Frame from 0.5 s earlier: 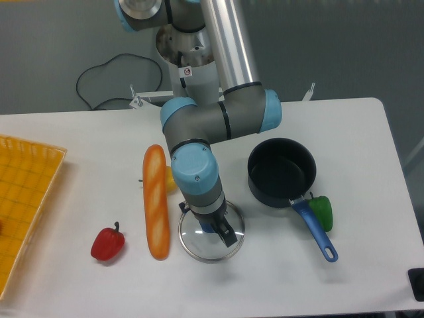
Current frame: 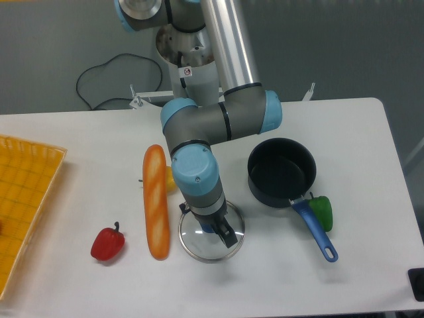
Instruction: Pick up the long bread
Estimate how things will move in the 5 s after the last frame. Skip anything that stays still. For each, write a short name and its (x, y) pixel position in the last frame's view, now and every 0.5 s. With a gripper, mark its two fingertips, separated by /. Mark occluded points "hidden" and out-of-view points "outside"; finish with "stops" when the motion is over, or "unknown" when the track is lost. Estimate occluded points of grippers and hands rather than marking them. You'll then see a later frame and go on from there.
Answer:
gripper: (227, 240)/(206, 211) (227, 239)/(207, 211) (227, 239)/(207, 210) (225, 238)/(205, 210) (224, 236)/(198, 213) (220, 224)/(190, 208) (211, 232)/(176, 224) (197, 238)/(162, 232) (185, 239)/(151, 233) (180, 239)/(146, 233) (179, 239)/(146, 234)

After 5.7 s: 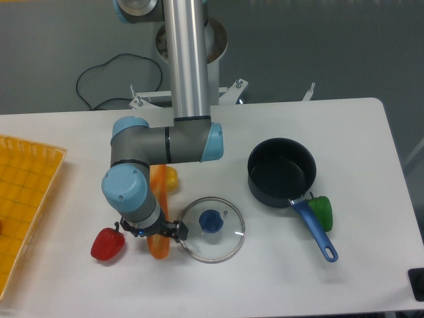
long orange bread loaf: (156, 202) (156, 202) (156, 202) (156, 202) (156, 202) (157, 202) (159, 202) (159, 202) (160, 199) (164, 194) (169, 188)
gripper: (178, 239)/(144, 234) (176, 239)/(143, 233) (176, 239)/(144, 233) (176, 239)/(145, 233) (176, 239)/(145, 233) (175, 239)/(147, 233) (170, 238)/(149, 234) (169, 238)/(151, 234) (169, 236)/(154, 233) (172, 228)/(157, 225) (176, 220)/(161, 216)

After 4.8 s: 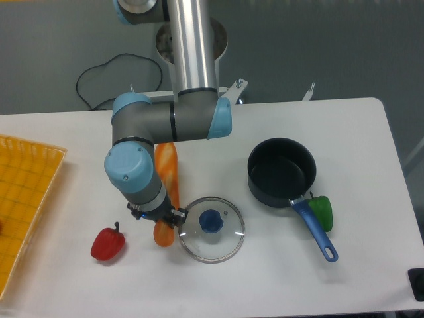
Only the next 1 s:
long orange bread loaf: (166, 190) (172, 185) (172, 183)
gripper: (173, 225)/(159, 221) (176, 218)/(161, 214) (177, 216)/(162, 211)

